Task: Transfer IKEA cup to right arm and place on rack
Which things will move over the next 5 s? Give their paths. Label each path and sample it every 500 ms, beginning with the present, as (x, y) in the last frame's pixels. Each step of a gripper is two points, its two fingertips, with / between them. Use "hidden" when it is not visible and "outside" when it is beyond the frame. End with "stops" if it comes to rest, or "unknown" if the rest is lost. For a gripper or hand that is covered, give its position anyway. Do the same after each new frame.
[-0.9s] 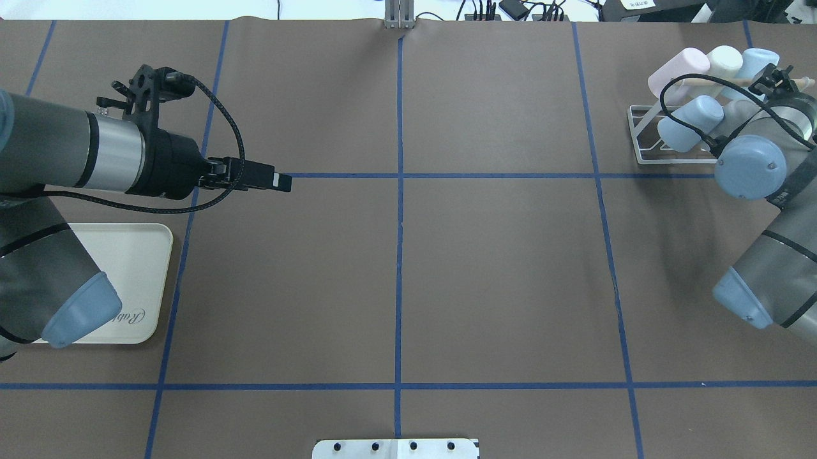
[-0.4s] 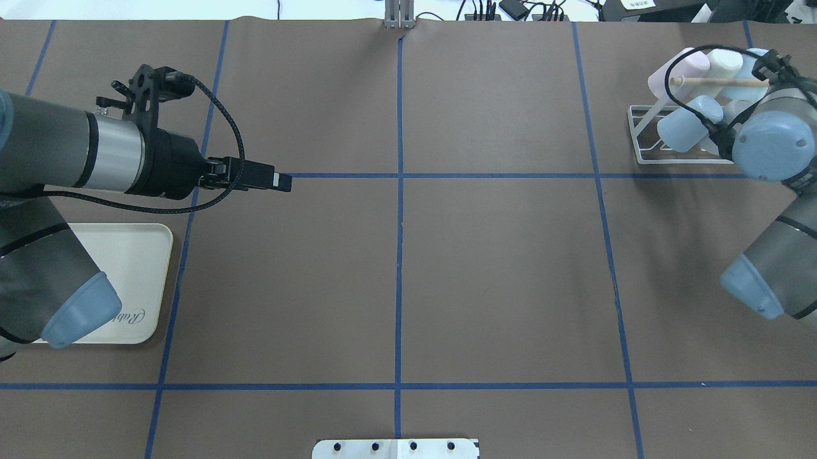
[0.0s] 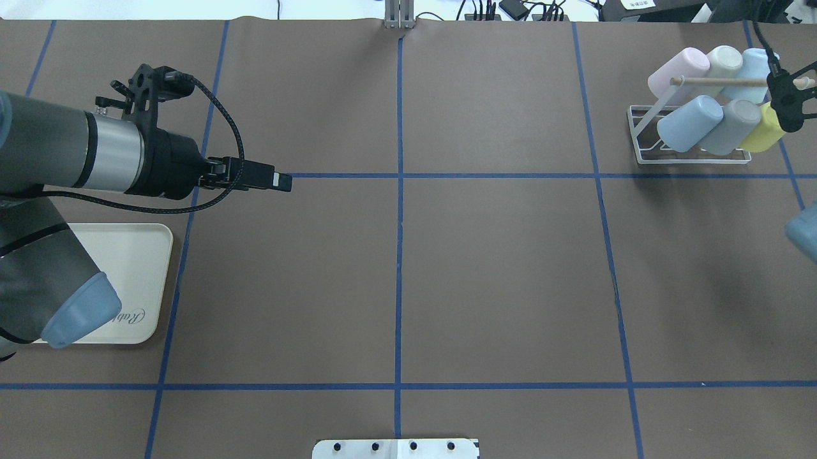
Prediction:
robot's left gripper: (249, 182)/(288, 183) (249, 182)/(288, 183) (249, 182)/(288, 183) (248, 182)/(286, 184) (245, 184)/(283, 186) (243, 185)/(282, 186) (187, 181)/(224, 193) (30, 143)/(75, 167) outside outside outside

